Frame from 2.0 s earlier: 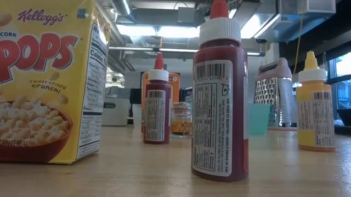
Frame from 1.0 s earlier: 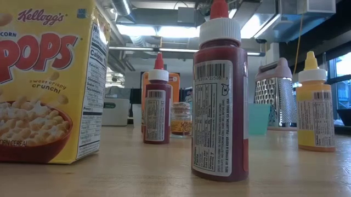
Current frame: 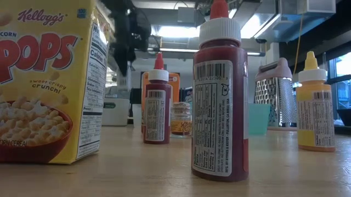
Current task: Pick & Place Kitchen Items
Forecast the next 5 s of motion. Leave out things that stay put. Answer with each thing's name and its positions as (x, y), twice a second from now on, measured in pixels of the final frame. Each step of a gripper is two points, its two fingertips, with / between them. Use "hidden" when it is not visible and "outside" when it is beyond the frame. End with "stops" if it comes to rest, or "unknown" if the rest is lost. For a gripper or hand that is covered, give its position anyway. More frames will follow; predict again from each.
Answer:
small white carton with barcode: (123, 76) (125, 86) (124, 90) (123, 95) (121, 100) (121, 101) (120, 102) (119, 104) (118, 106) stops
left gripper: (124, 76)/(126, 74) (126, 87)/(128, 84) (125, 89)/(127, 87) (124, 94)/(126, 91) (124, 98)/(126, 95) (124, 99)/(126, 97) (124, 99)/(126, 97) (121, 99)/(124, 97) (118, 100)/(122, 97) (122, 80)/(126, 77) (128, 55)/(131, 52)

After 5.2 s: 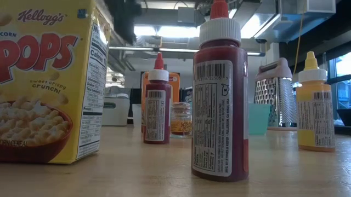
right gripper: outside outside outside outside outside outside outside outside outside (279, 36)/(317, 14) (287, 45)/(329, 26)

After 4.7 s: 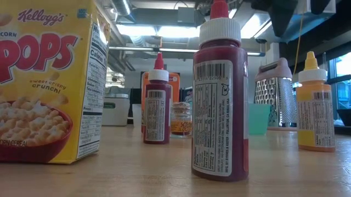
yellow squeeze bottle: (315, 108) (315, 108) (315, 108) (315, 108) (315, 108) (315, 108) (312, 108) (308, 109) (310, 51) (278, 5) hidden
right gripper: (279, 36)/(317, 14) (292, 50)/(337, 34) (294, 67)/(340, 54) (288, 85)/(333, 75) (288, 98)/(332, 90) (291, 108)/(334, 102) (292, 112)/(327, 107) (292, 111)/(314, 108) (294, 56)/(314, 42) outside (211, 39)/(218, 37)

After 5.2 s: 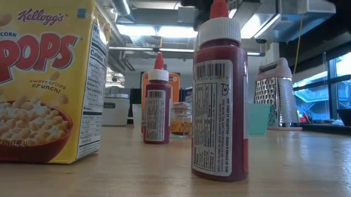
yellow squeeze bottle: hidden (185, 61) (173, 61) hidden hidden hidden hidden hidden hidden hidden hidden
right gripper: (211, 39)/(218, 37) (180, 65)/(192, 60) (166, 67)/(178, 63) outside outside outside outside outside outside outside outside

